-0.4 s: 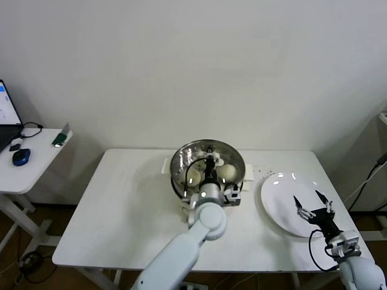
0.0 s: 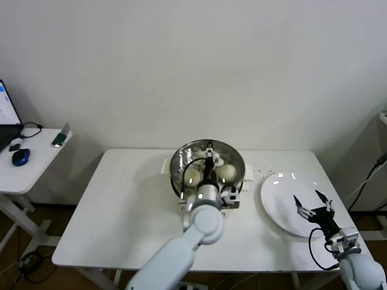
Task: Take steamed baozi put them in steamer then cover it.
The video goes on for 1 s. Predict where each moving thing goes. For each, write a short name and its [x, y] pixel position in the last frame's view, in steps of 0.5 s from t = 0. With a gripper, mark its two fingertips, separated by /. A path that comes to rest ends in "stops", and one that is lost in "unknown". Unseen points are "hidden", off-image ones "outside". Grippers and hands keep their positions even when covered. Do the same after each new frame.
robot's left gripper: [210, 141]/[210, 152] [201, 142]/[203, 160] [160, 147]/[172, 164]

